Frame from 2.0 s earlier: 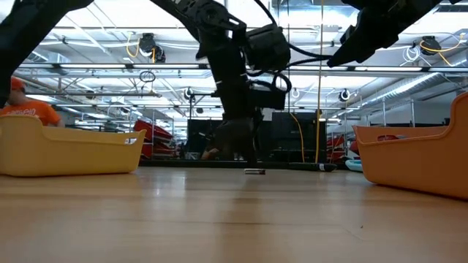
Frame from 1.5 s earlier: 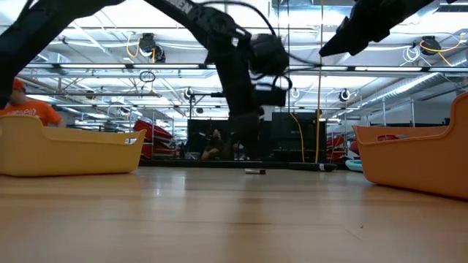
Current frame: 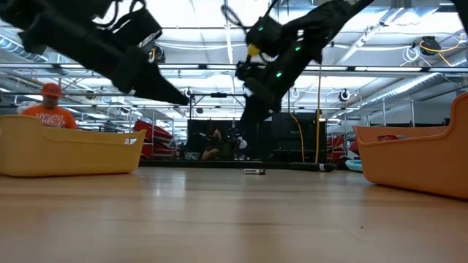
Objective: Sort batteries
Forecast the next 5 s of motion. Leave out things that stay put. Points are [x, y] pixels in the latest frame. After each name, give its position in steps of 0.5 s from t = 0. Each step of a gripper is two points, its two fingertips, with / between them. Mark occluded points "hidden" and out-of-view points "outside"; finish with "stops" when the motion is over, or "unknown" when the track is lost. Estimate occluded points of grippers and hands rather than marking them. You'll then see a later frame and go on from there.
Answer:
black and silver battery: [254, 172] [254, 172] [254, 172] [254, 172] [254, 172] [254, 172] [210, 137] [190, 108] [189, 101] [197, 105] [185, 91]
robot's left gripper: [187, 99]/[190, 100] [171, 95]/[175, 96] [167, 95]/[171, 96] [166, 98]/[170, 99] [167, 97]/[171, 97] [169, 102]/[172, 101] [174, 102]/[172, 109] [189, 99]/[182, 109] [196, 95]/[188, 103] [195, 100]/[193, 102] [190, 96]/[188, 98]
robot's right gripper: [237, 130]/[240, 130] [248, 167]/[250, 165] [255, 169]/[256, 168] [269, 161]/[269, 160] [259, 176]/[259, 174] [258, 182]/[259, 182] [216, 138]/[216, 138] [196, 110]/[196, 110] [194, 104]/[194, 104] [193, 101]/[193, 104] [219, 60]/[218, 75]

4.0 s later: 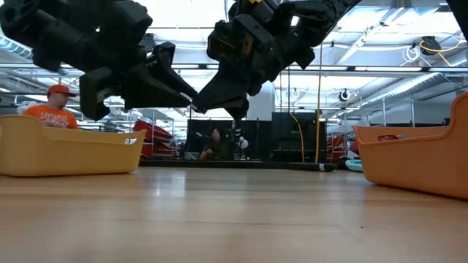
black and silver battery: [189, 101] [197, 105] [185, 91] [162, 67] hidden hidden hidden hidden hidden hidden hidden
robot's left gripper: [196, 95]/[188, 103] [195, 100]/[193, 102] [190, 96]/[188, 98] [140, 72]/[140, 71] [83, 134]/[85, 132] [104, 107]/[108, 100] [110, 101]/[110, 98] [111, 87]/[111, 86] stops
robot's right gripper: [194, 104]/[194, 104] [193, 101]/[193, 104] [219, 60]/[218, 75] [277, 75]/[276, 85] [306, 100]/[307, 110] [323, 72]/[322, 83] [349, 63]/[346, 69] [354, 86]/[352, 89] [355, 90]/[353, 93] stops

